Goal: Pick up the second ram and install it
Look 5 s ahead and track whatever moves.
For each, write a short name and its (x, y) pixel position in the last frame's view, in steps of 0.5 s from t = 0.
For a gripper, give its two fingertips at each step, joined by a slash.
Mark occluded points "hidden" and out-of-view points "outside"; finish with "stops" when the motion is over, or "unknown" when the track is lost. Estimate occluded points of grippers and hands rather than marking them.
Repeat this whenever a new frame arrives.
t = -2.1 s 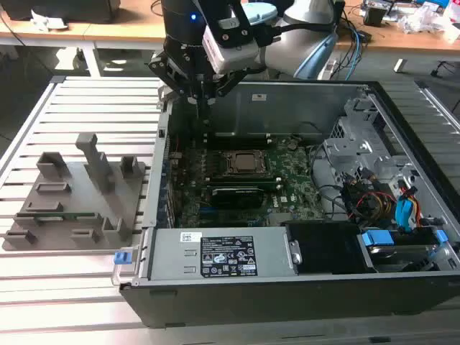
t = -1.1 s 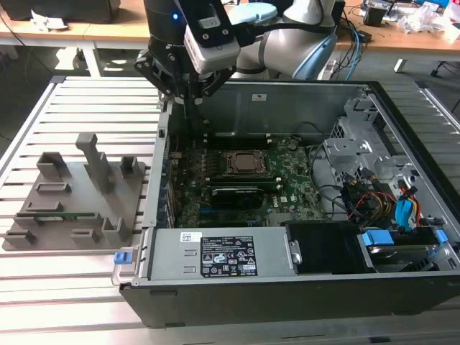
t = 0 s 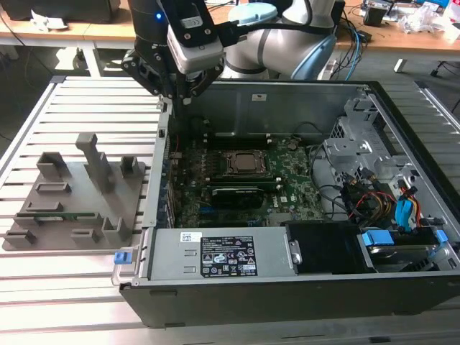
black two-finger robot gripper: (177, 119)/(182, 116) (170, 119)/(175, 116) (163, 118)/(168, 116) (157, 118)/(162, 116) (147, 118)/(152, 115) (137, 118)/(143, 115) (129, 118)/(135, 115) (121, 118)/(127, 115) (112, 118)/(118, 115) (102, 118)/(108, 115) (93, 118)/(99, 115)

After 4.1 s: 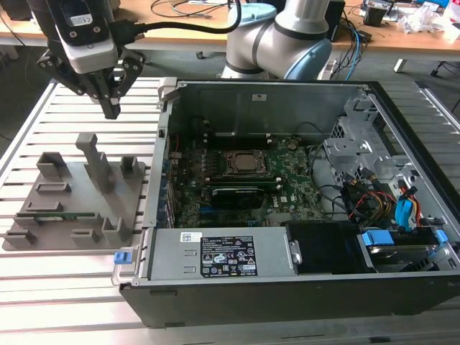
black two-finger robot gripper: (110, 118)/(116, 115) (100, 118)/(106, 115) (91, 118)/(97, 115) (81, 118)/(88, 114) (72, 118)/(79, 114) (64, 118)/(71, 114) (56, 118)/(63, 114) (48, 118)/(55, 114) (41, 118)/(48, 114) (38, 119)/(45, 115) (35, 120)/(42, 116)

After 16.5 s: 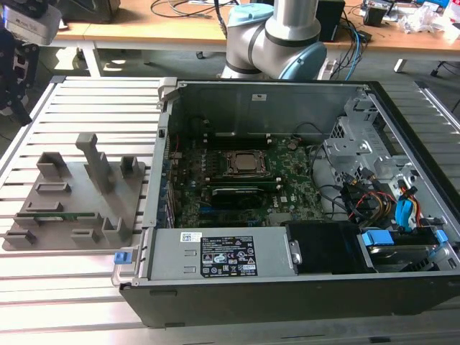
black two-finger robot gripper: (25, 125)/(29, 122) (25, 125)/(28, 122) (25, 125)/(28, 122) (25, 125)/(28, 121) (25, 125)/(27, 121) (24, 125)/(27, 121) (24, 125)/(26, 121) (24, 125)/(26, 121) (23, 126)/(26, 121) (19, 129)/(27, 119) (16, 131)/(27, 117)

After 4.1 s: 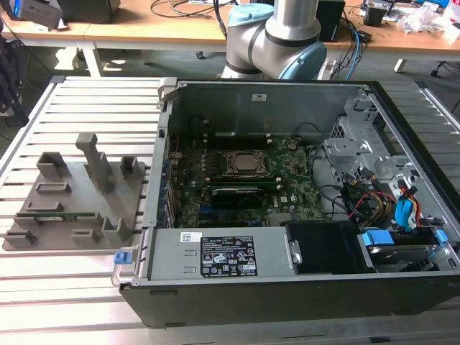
black two-finger robot gripper: (22, 126)/(26, 121) (18, 129)/(27, 118) (16, 132)/(28, 117) (16, 133)/(28, 118) (18, 136)/(30, 121) (19, 137)/(31, 122) (20, 140)/(32, 126) (22, 143)/(33, 129) (23, 145)/(34, 131) (25, 147)/(35, 133) (26, 149)/(37, 134)

